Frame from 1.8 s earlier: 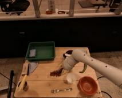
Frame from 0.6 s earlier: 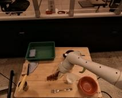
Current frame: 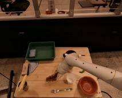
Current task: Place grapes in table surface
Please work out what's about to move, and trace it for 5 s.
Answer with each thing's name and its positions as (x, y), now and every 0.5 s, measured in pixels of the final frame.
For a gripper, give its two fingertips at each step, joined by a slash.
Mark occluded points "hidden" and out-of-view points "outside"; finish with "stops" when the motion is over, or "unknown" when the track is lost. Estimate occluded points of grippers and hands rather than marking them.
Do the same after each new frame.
robot's right gripper: (55, 77)/(54, 76) (54, 77)/(54, 76) (54, 78)/(53, 77) (55, 82)/(51, 75) (57, 84)/(50, 72) stops

